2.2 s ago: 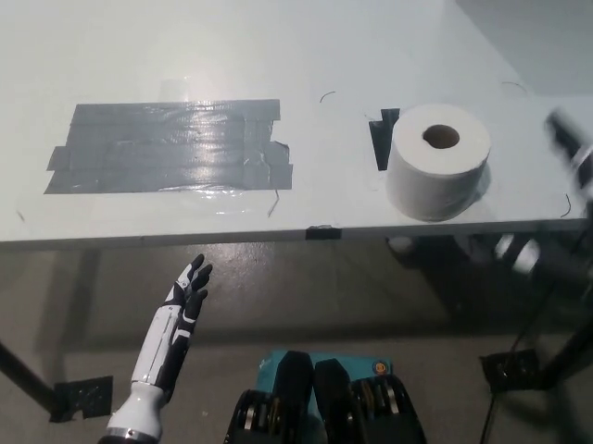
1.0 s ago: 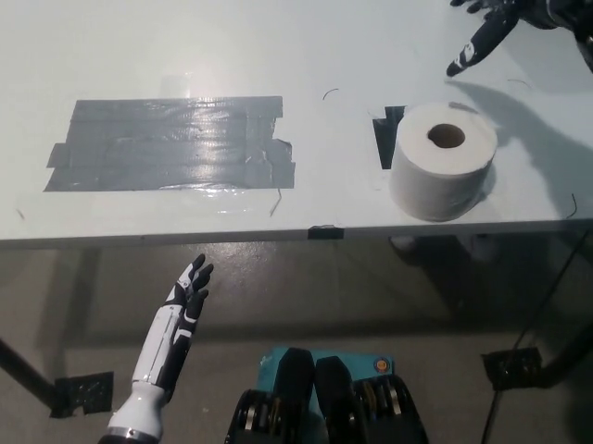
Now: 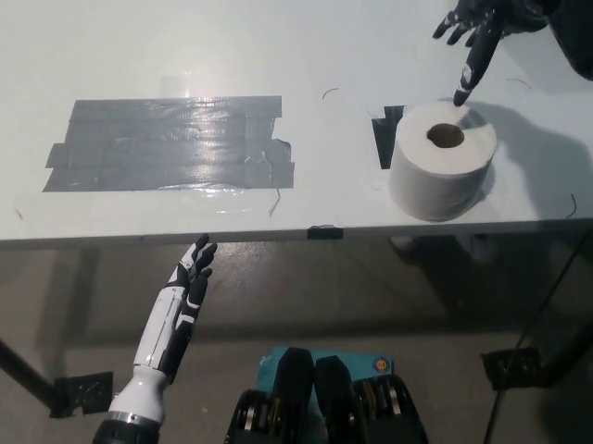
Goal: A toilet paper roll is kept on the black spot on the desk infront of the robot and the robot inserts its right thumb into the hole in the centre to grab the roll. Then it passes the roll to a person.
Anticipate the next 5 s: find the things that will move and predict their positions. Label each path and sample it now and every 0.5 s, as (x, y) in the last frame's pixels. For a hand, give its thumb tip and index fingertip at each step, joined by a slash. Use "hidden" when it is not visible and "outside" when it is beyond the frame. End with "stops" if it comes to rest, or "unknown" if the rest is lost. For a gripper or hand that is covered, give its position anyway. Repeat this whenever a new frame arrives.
white toilet paper roll: (443, 162) (443, 162) (443, 162) (443, 162) (440, 161) (438, 153) (441, 135) (450, 108) (462, 58) (469, 4) hidden
left robot hand: (203, 276)/(206, 235) (203, 275)/(207, 232) (203, 275)/(207, 232) (203, 274)/(207, 232) (203, 273)/(207, 230) (203, 268)/(207, 223) (204, 263)/(208, 217) (204, 264)/(208, 218) (204, 269)/(208, 225) (206, 276)/(209, 233) (209, 278)/(212, 235)
right robot hand: (458, 104)/(435, 36) (457, 125)/(436, 57) (455, 135)/(436, 70) (451, 147)/(430, 84) (440, 153)/(418, 102) (435, 143)/(422, 103) (443, 127)/(445, 87) (466, 113)/(486, 70) (479, 80)/(511, 44) (483, 35)/(519, 0) outside

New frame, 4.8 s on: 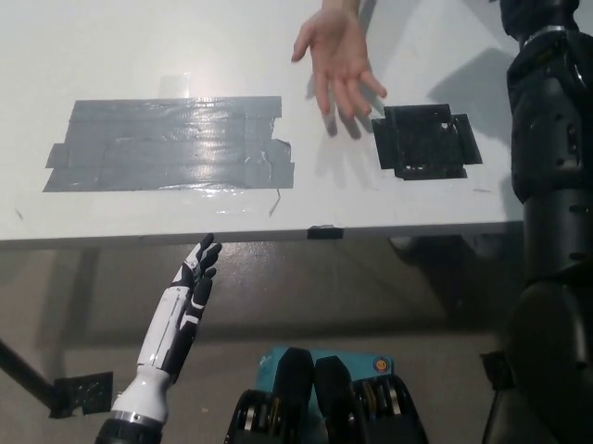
white toilet paper roll: hidden hidden (359, 17) (364, 24) (359, 44) (356, 47) (319, 9) hidden hidden hidden hidden
left robot hand: (208, 277)/(210, 234) (210, 279)/(213, 235) (213, 280)/(217, 235) (213, 274)/(217, 228) (217, 267)/(221, 220) (221, 262)/(227, 214) (223, 258)/(229, 211) (225, 260)/(229, 217) (227, 262)/(230, 222) (230, 257)/(234, 216) (225, 276)/(228, 236)
right robot hand: outside outside (383, 9)/(398, 0) (376, 15)/(394, 0) (367, 43)/(380, 0) (372, 44)/(380, 0) outside (417, 81)/(434, 0) (415, 201)/(427, 119) (417, 285)/(437, 201) (428, 309)/(451, 226)
human hand: (295, 59)/(326, 115) (293, 75)/(331, 131) (288, 58)/(334, 118) (281, 48)/(330, 115) (281, 37)/(322, 120) (289, 42)/(324, 113) (273, 9)/(292, 47) outside outside outside outside

